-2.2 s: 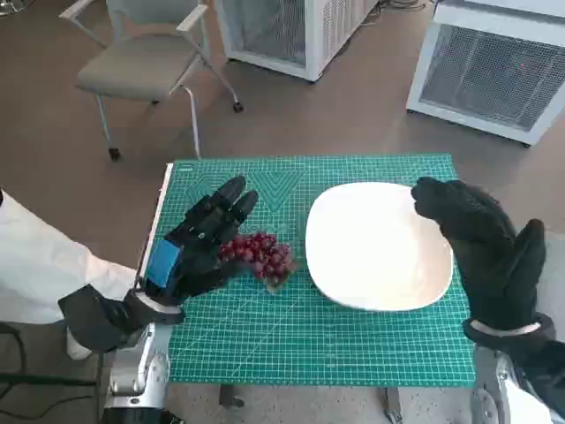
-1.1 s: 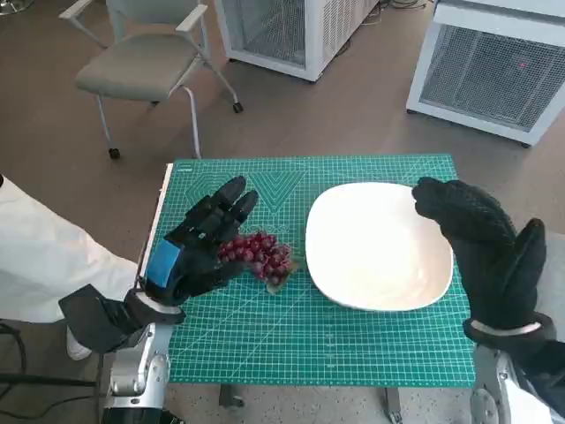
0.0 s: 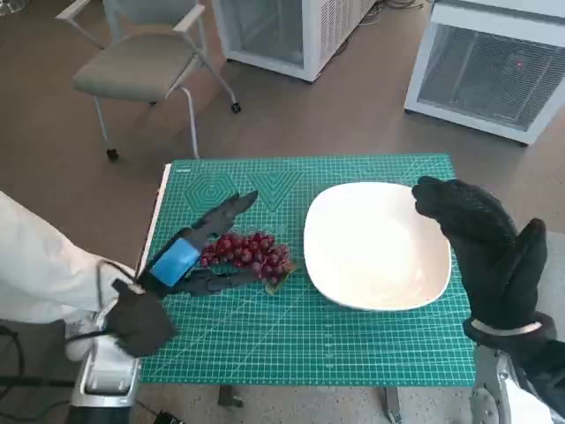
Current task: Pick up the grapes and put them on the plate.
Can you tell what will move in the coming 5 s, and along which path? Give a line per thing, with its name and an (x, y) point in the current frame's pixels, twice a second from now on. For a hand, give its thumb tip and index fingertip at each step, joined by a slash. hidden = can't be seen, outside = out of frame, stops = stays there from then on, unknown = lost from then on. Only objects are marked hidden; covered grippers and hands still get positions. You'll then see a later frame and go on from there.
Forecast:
bunch of red grapes: (252, 258) (252, 258) (252, 258) (252, 258) (252, 258) (251, 258) (250, 257) (251, 252) (252, 249) (252, 245) (252, 233)
left black robot hand: (256, 276)/(256, 193) (252, 298)/(267, 212) (250, 302)/(271, 219) (255, 287)/(272, 211) (258, 278)/(277, 215) (260, 274)/(282, 223) (259, 274)/(282, 227) (258, 268)/(281, 223) (258, 265)/(281, 220) (258, 262)/(282, 217) (259, 251)/(285, 206)

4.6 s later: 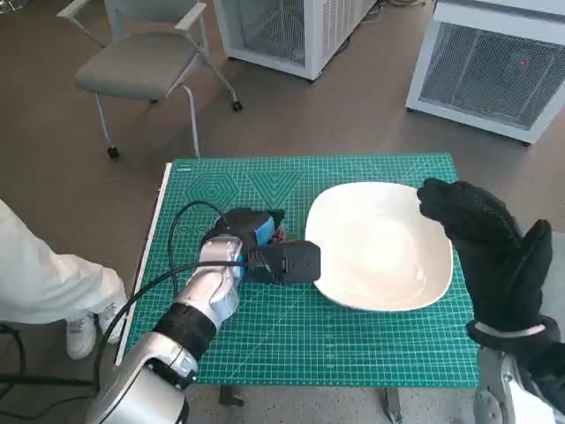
bunch of red grapes: (252, 245) (252, 231) (251, 218) (250, 207) (249, 201) (283, 209) (341, 209) (360, 212) (363, 216) (359, 236) (360, 261)
left black robot hand: (259, 261)/(282, 216) (259, 250)/(285, 205) (260, 238)/(288, 193) (260, 229)/(286, 181) (260, 224)/(286, 175) (295, 232)/(319, 183) (355, 233)/(385, 179) (374, 235)/(407, 181) (377, 238)/(411, 187) (379, 242)/(415, 192) (381, 245)/(425, 180)
right black-gloved robot hand: (543, 223)/(426, 182) (544, 222)/(427, 181) (545, 221)/(428, 179) (545, 220)/(428, 179) (544, 220)/(428, 179) (548, 223)/(431, 180) (557, 229)/(438, 183) (562, 236)/(445, 185) (563, 242)/(451, 188) stops

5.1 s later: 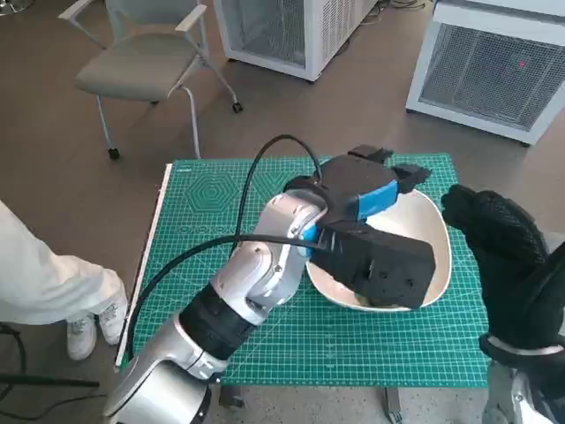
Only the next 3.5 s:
left black robot hand: (382, 245)/(429, 173) (384, 236)/(427, 155) (353, 226)/(369, 135) (286, 228)/(281, 146) (256, 242)/(249, 166) (252, 253)/(245, 175) (251, 256)/(244, 179) (252, 258)/(247, 179)
right black-gloved robot hand: (563, 241)/(453, 188) (563, 240)/(452, 188) (563, 238)/(451, 184) (563, 233)/(448, 183) (563, 230)/(445, 183) (562, 230)/(445, 184) (561, 229)/(442, 183) (560, 226)/(441, 180)

